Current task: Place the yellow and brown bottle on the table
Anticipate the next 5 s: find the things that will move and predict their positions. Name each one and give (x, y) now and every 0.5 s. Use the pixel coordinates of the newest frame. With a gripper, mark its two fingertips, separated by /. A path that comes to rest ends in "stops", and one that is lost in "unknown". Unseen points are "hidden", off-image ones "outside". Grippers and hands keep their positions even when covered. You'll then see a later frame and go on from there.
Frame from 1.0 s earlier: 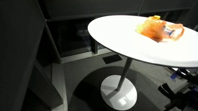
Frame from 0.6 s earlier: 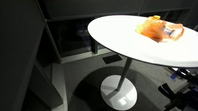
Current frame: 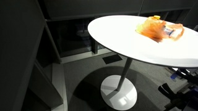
yellow and brown bottle: (154, 24) (154, 24) (154, 24) (154, 24) (154, 24) (154, 24) (154, 24) (154, 24) (156, 19) (158, 13) (160, 6)
black robot gripper: outside outside outside outside outside outside (158, 12)/(164, 12) (155, 17)/(161, 18) outside outside outside

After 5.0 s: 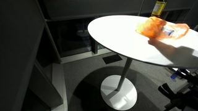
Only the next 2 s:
yellow and brown bottle: (160, 6) (153, 6) (153, 19) (151, 29) (150, 29)
black robot gripper: outside outside (155, 11)/(158, 9) (152, 22)/(154, 20) (156, 17)/(155, 15)

